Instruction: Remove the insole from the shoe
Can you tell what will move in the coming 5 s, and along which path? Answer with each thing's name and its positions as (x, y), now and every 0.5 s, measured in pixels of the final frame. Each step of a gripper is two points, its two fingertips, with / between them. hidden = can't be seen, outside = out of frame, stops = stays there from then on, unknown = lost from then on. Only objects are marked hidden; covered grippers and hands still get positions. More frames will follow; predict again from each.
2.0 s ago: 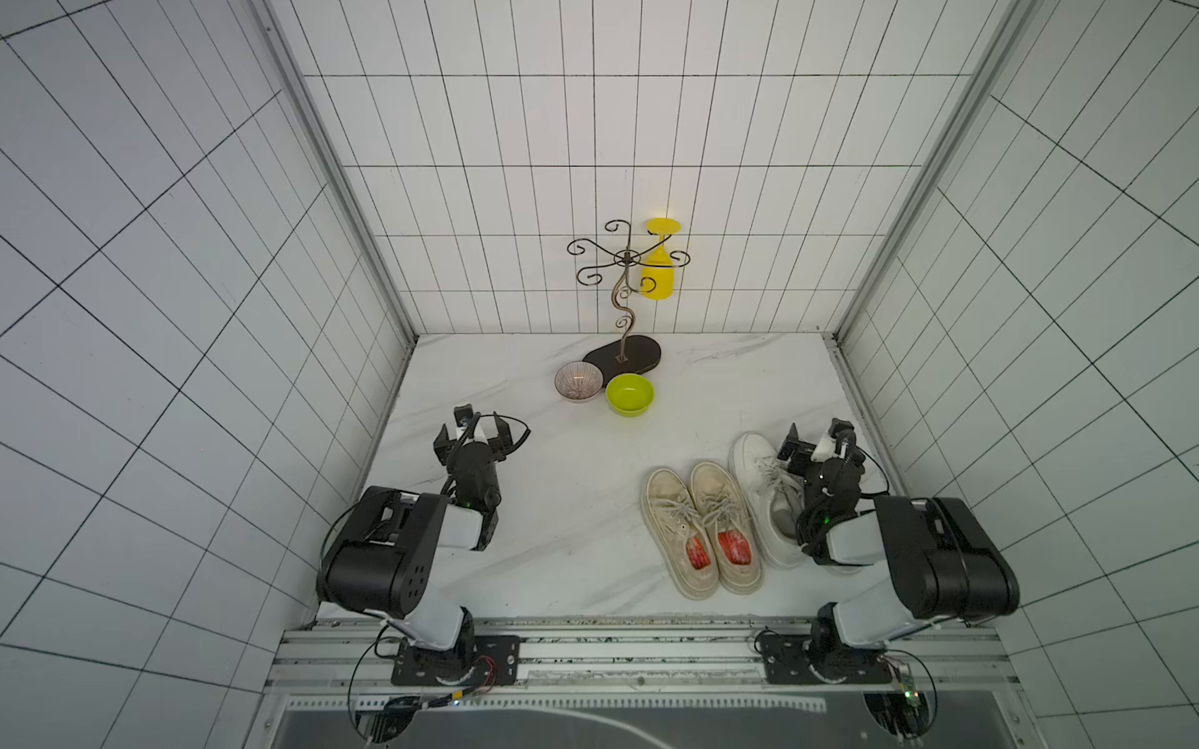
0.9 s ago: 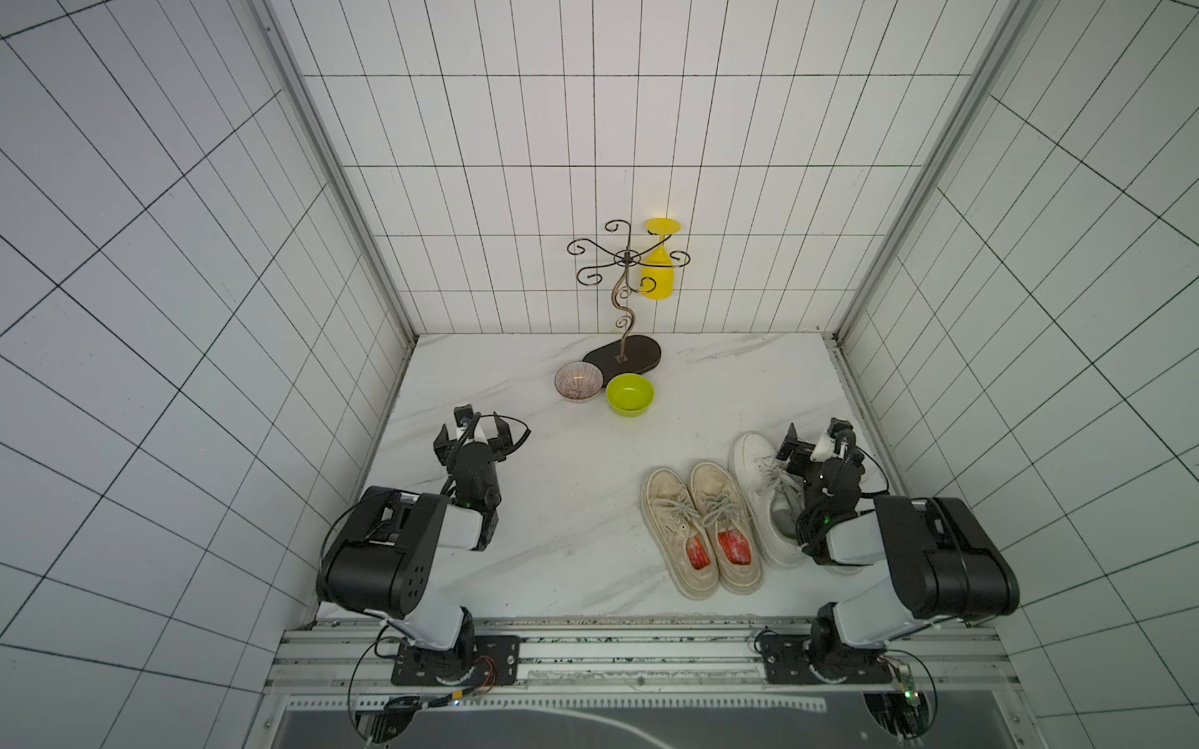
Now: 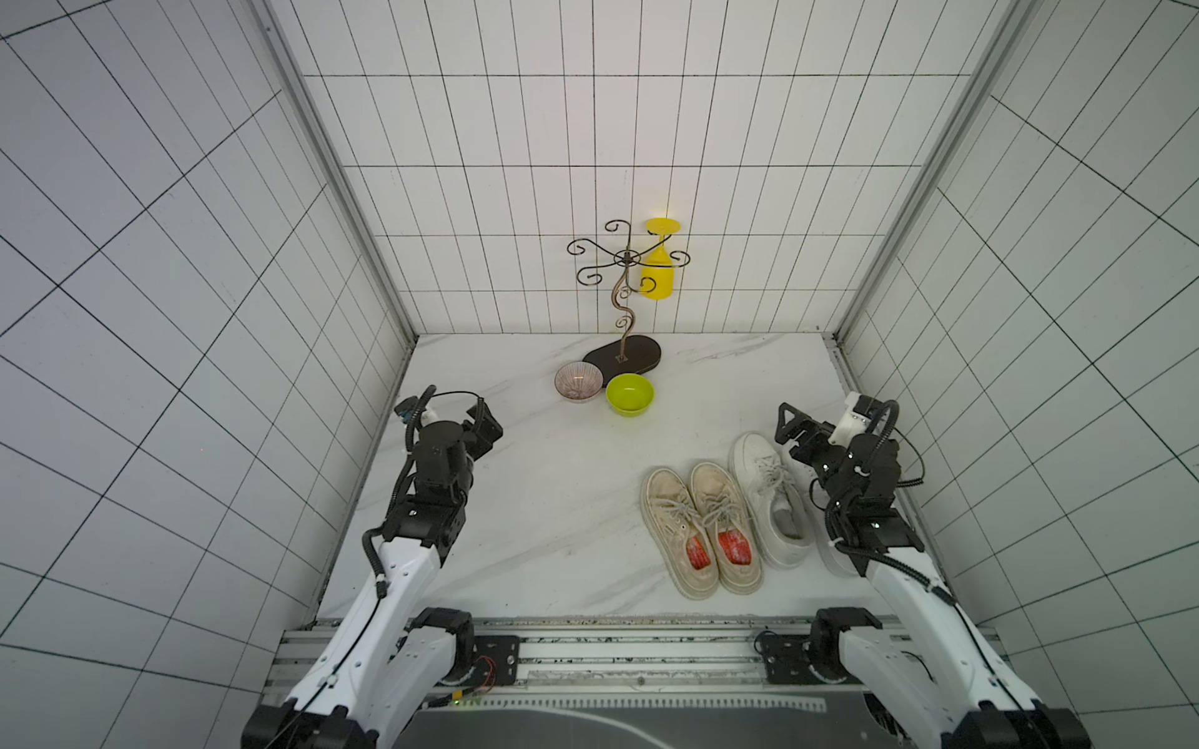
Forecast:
beige lace-up sneaker: (678, 532) (678, 532) (678, 532) (678, 532) (671, 525) (663, 518) (651, 507) (629, 487) (620, 479) stops
red patterned insole: (682, 534) (682, 534) hidden (682, 534) hidden hidden hidden (626, 483) (626, 483) (628, 483) hidden
left gripper: (427, 404)/(482, 395) (547, 476)/(573, 468) (549, 476)/(572, 470) (559, 476)/(583, 470) (564, 480)/(587, 474) (566, 485)/(588, 479) (569, 490)/(590, 484) (576, 499)/(597, 490) (596, 500)/(615, 494) (613, 496)/(631, 489) (609, 506)/(624, 502)
right gripper: (781, 403)/(824, 418) (689, 474)/(710, 468) (686, 538)/(704, 527) (693, 552)/(710, 547) (686, 545)/(702, 541) (676, 537)/(690, 532) (663, 524)/(676, 519) (640, 496)/(655, 491) (641, 476)/(655, 467) (650, 481)/(663, 472) (629, 507)/(641, 496)

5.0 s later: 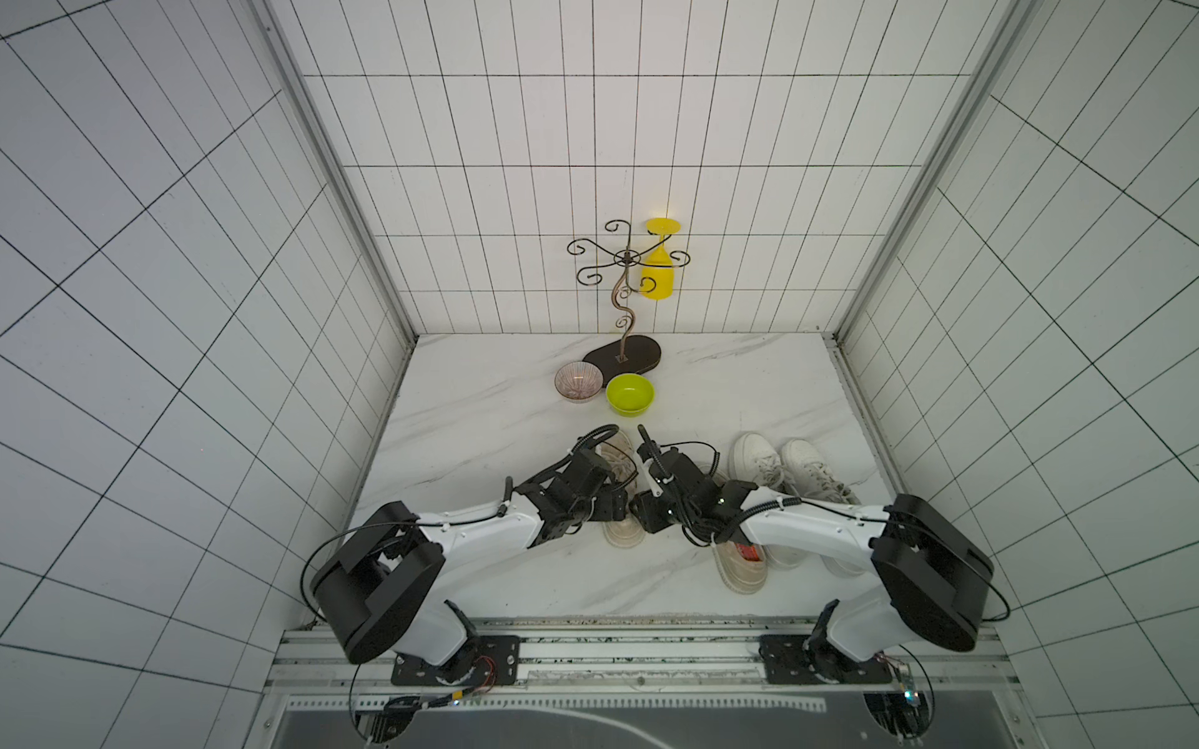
left gripper: (609, 506)/(624, 502) (598, 511)/(603, 511) (598, 511)/(603, 511) (598, 511)/(603, 511) (598, 511)/(603, 511) (594, 506)/(599, 506) (592, 504)/(598, 504) (595, 505)/(601, 505) (597, 512)/(603, 512) stops
right gripper: (629, 507)/(641, 496) (631, 487)/(646, 477) (620, 495)/(635, 484) (618, 499)/(632, 488) (620, 492)/(627, 486) (628, 473)/(633, 469) (661, 450)/(665, 445) (684, 440)/(688, 434) (682, 449)/(685, 443) (659, 458)/(670, 450) (628, 485)/(641, 474)

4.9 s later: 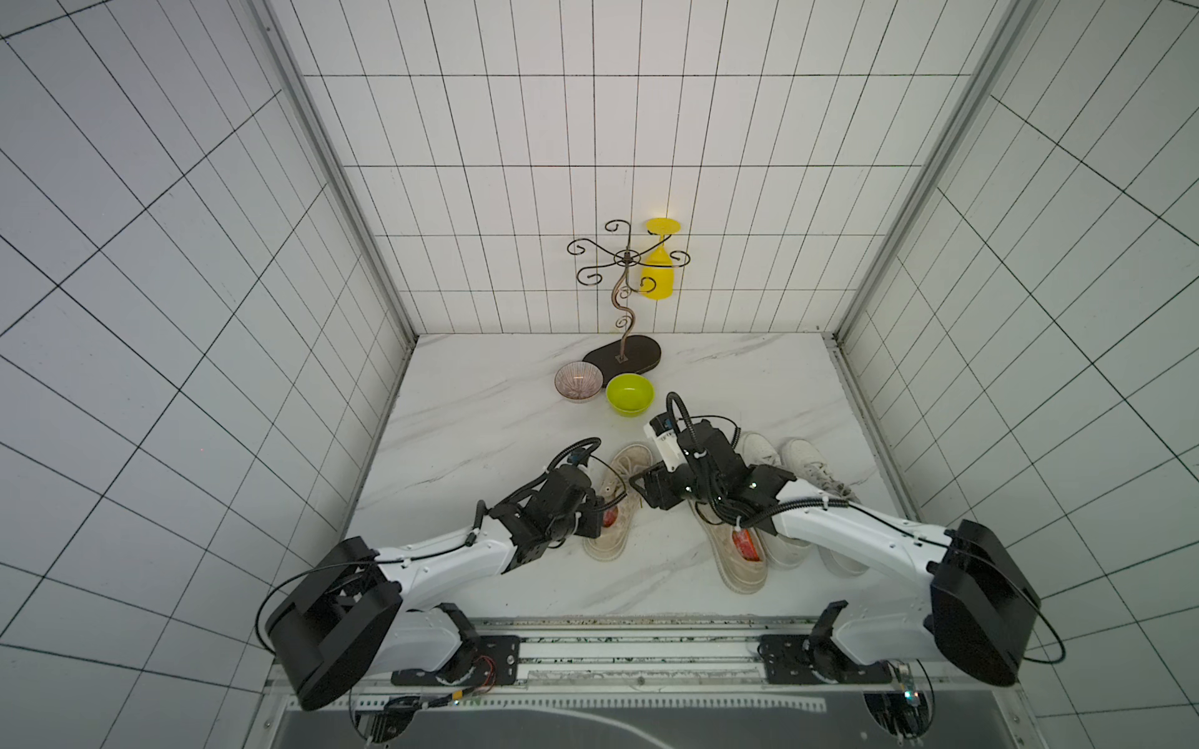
left gripper: (599, 519)/(605, 519) (599, 519)/(605, 519) (597, 517)/(602, 517) (592, 517)/(597, 517) (587, 521)/(593, 521) (593, 529)/(599, 529) (607, 536)/(612, 536) (608, 539)/(614, 539) (607, 541)/(612, 541) (604, 543)/(609, 543) (597, 547)/(603, 547)
right gripper: (628, 483)/(641, 472) (631, 489)/(641, 481) (648, 477)/(654, 472) (692, 466)/(699, 459) (690, 469)/(699, 461) (659, 485)/(671, 477) (635, 503)/(648, 494) (635, 503)/(647, 496) (642, 498)/(649, 492) (654, 471)/(660, 468) (674, 444)/(682, 433)

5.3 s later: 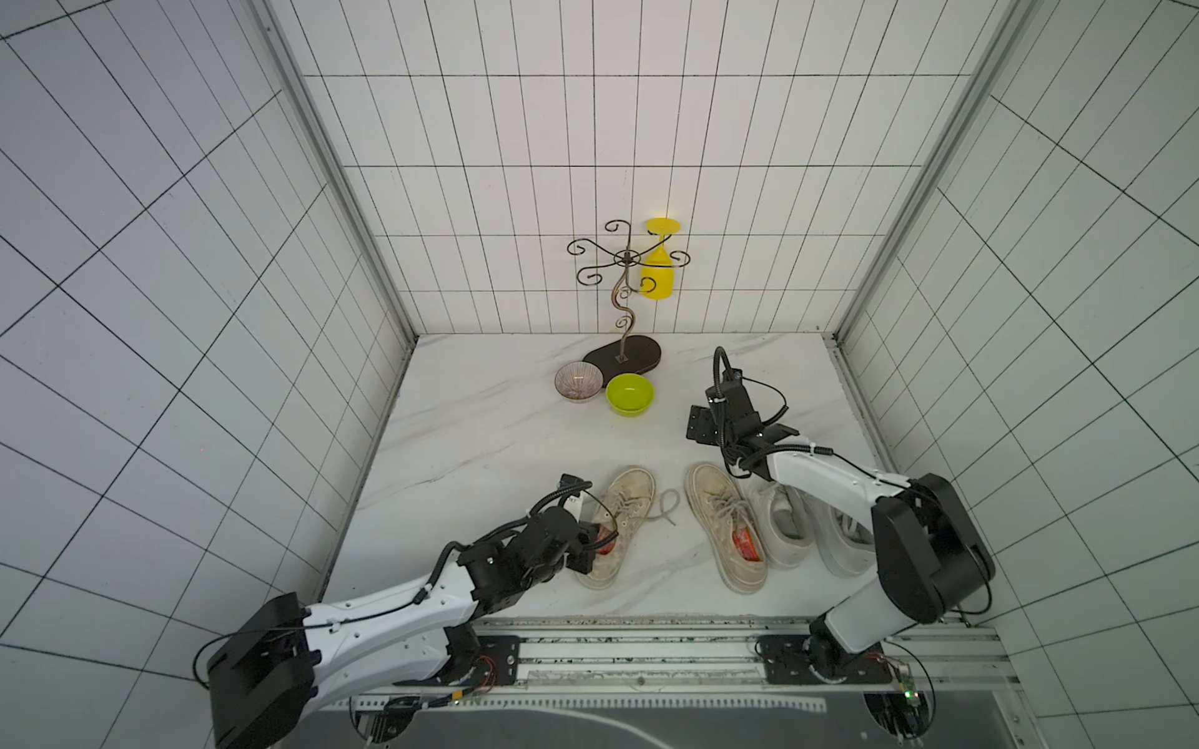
beige lace-up sneaker: (614, 526) (608, 499) (617, 497) (625, 494) (628, 488) (627, 485) (624, 492) (626, 491) (633, 487) stops
red patterned insole: (613, 530) hidden hidden (627, 497) (629, 492) (628, 489) (626, 498) (628, 497) (635, 493) stops
left gripper: (592, 549)/(598, 549) (590, 527)/(605, 526) (602, 517)/(614, 517) (613, 509)/(621, 509) (615, 505)/(622, 505) (610, 503)/(617, 503) (611, 511)/(618, 511) (614, 509)/(622, 509) (623, 504)/(631, 504) (624, 495)/(630, 495) (624, 494)/(629, 494)
right gripper: (686, 431)/(695, 410) (636, 449)/(651, 442) (632, 476)/(646, 469) (631, 498)/(644, 491) (640, 498)/(651, 489) (640, 494)/(650, 485) (628, 504)/(638, 497) (631, 508)/(640, 501) (638, 500)/(648, 493) stops

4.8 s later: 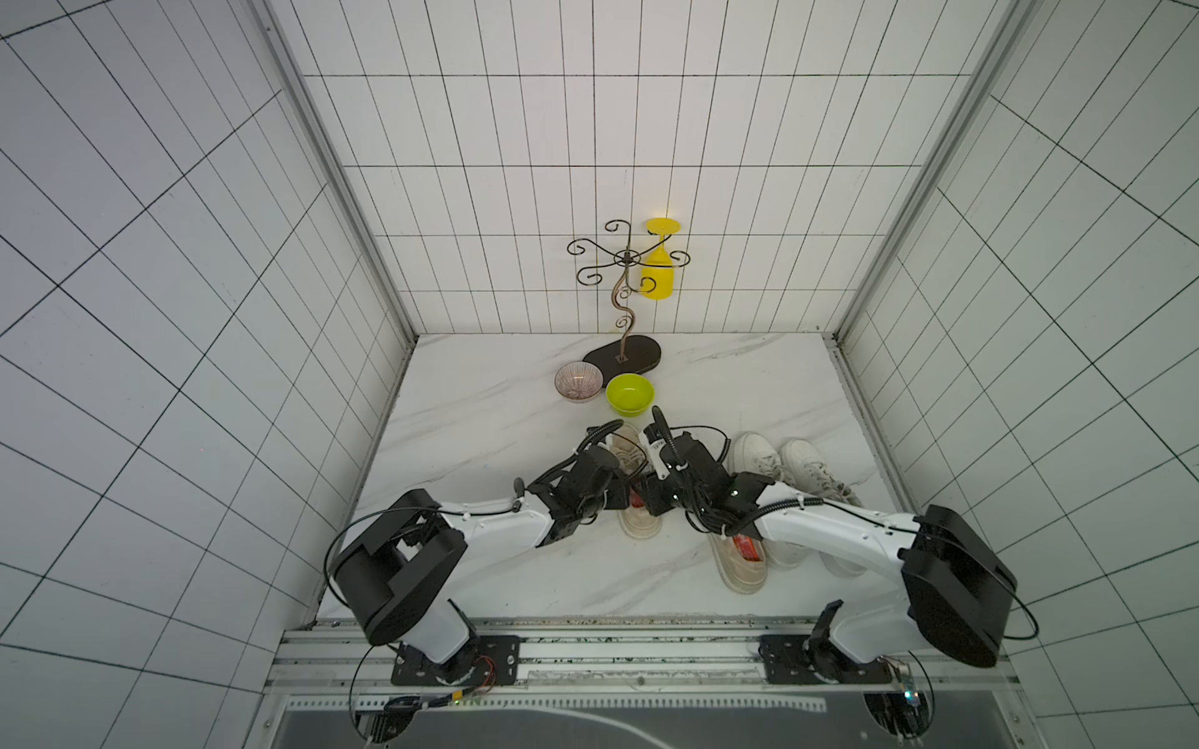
beige lace-up sneaker: (633, 481) (633, 481) (632, 480) (629, 477) (624, 477) (626, 481) (626, 479) (626, 472) (598, 477) (561, 456) (525, 434)
red patterned insole: (635, 487) hidden hidden hidden hidden (626, 483) (624, 485) (622, 477) (624, 476) (640, 461) (656, 446)
left gripper: (624, 494)/(629, 494) (624, 494)/(629, 494) (620, 495)/(626, 495) (616, 498)/(622, 498) (614, 498)/(620, 498) (613, 502)/(618, 502) (609, 500)/(614, 500) (603, 492)/(609, 492) (592, 491)/(598, 491) (561, 468)/(567, 468) (530, 446)/(536, 446)
right gripper: (635, 491)/(644, 483) (630, 495)/(640, 488) (629, 496)/(638, 489) (628, 496)/(637, 491) (624, 496)/(631, 492) (624, 496)/(629, 492) (626, 492)/(631, 489) (616, 487)/(622, 481) (633, 487)/(637, 481) (647, 474)/(651, 468) (661, 461)/(665, 455)

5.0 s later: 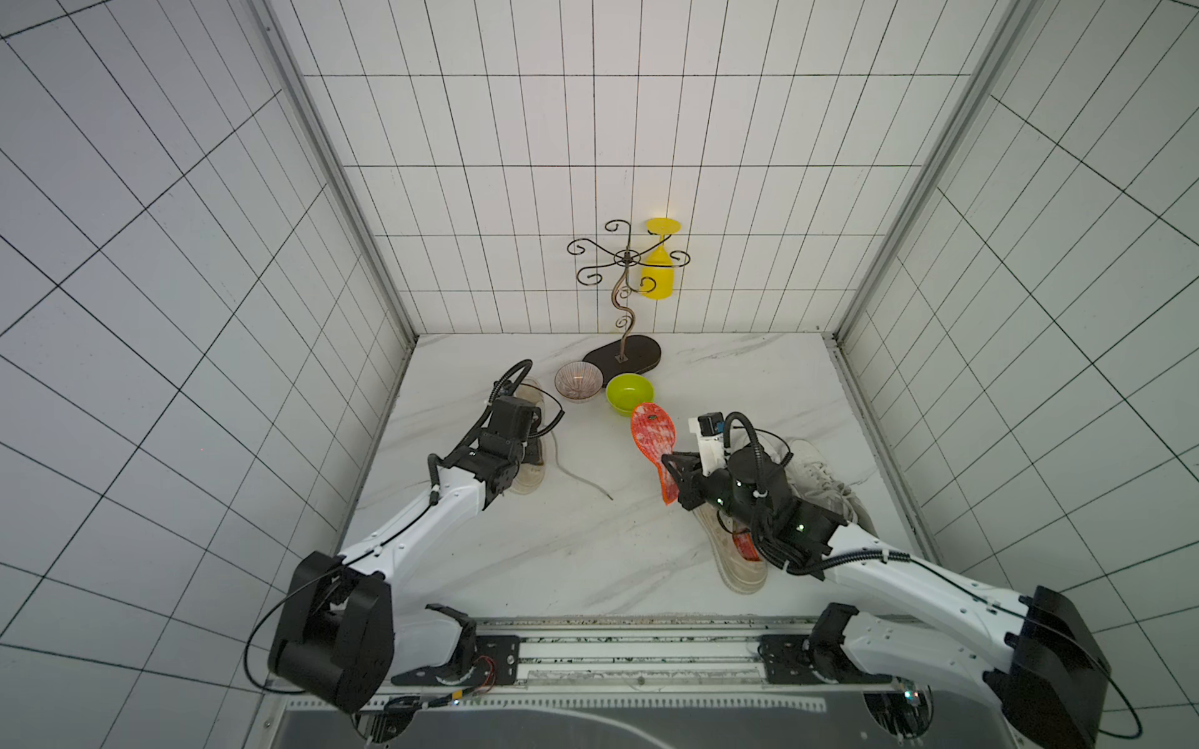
red patterned insole: (656, 446) (654, 457) (648, 473) (623, 501) (595, 523) (584, 530) (573, 536) (563, 539) (546, 541) (534, 539) (534, 539)
left gripper: (530, 446)/(536, 446) (519, 426)/(526, 426) (505, 437)/(522, 435) (483, 416)/(514, 410) (468, 395)/(504, 386) (467, 394)/(505, 383) (467, 393)/(506, 380) (466, 393)/(506, 380) (465, 393)/(504, 380) (476, 402)/(514, 390) (533, 448)/(563, 441)
right gripper: (661, 461)/(665, 455) (658, 468)/(662, 463) (650, 482)/(653, 476) (623, 508)/(628, 503) (592, 529)/(598, 524) (579, 537)/(585, 532) (565, 545)/(573, 539) (557, 550)/(567, 542) (538, 563)/(550, 554) (545, 553)/(557, 543) (648, 527)/(662, 512)

